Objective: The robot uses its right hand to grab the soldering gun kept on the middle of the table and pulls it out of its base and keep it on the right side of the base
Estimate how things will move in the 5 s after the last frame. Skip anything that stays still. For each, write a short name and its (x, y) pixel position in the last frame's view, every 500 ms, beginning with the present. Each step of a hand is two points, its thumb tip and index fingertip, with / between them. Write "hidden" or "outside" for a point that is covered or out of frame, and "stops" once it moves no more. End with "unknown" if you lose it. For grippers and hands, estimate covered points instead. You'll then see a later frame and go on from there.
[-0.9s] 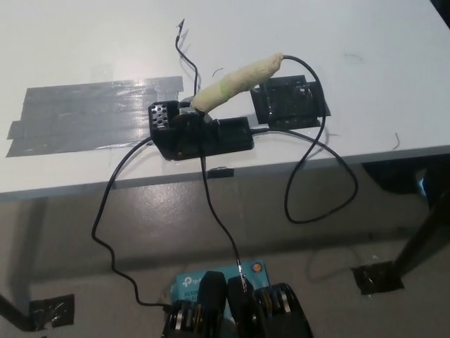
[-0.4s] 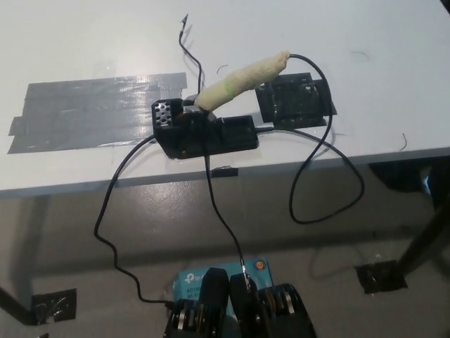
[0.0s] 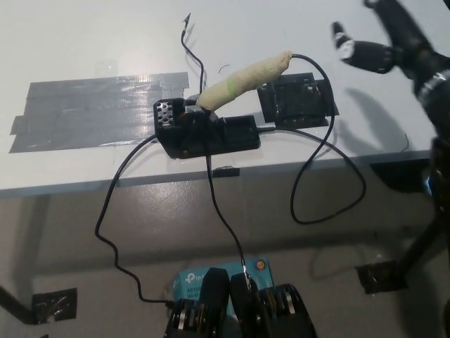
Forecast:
soldering iron with yellow taped handle: (238, 84) (238, 84) (238, 84) (238, 84) (239, 84) (240, 84) (246, 72) (263, 6) (310, 25) (323, 72) (319, 114)
right robot hand: (336, 25)/(366, 2) (269, 31)/(283, 0) (239, 84)/(210, 40) (248, 83)/(224, 58) (258, 82)/(234, 58) (262, 83)/(245, 61) (274, 67)/(260, 49) (307, 6)/(293, 2) (346, 32)/(337, 11) (355, 79)/(347, 56) (349, 128)/(338, 97)
left robot hand: outside outside (60, 337)/(49, 333) (75, 335)/(63, 328) (82, 334)/(70, 326) (86, 335)/(74, 328) (86, 336)/(74, 330) (81, 337)/(68, 331) (80, 337)/(69, 333) (81, 337)/(70, 334) outside

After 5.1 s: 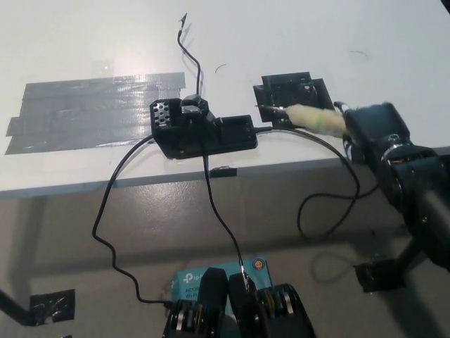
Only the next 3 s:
soldering iron with yellow taped handle: (318, 121) (326, 130) (326, 137) stops
right robot hand: (347, 137)/(335, 104) (355, 158)/(350, 126) (356, 164)/(355, 106) (435, 129)/(446, 57) outside outside outside

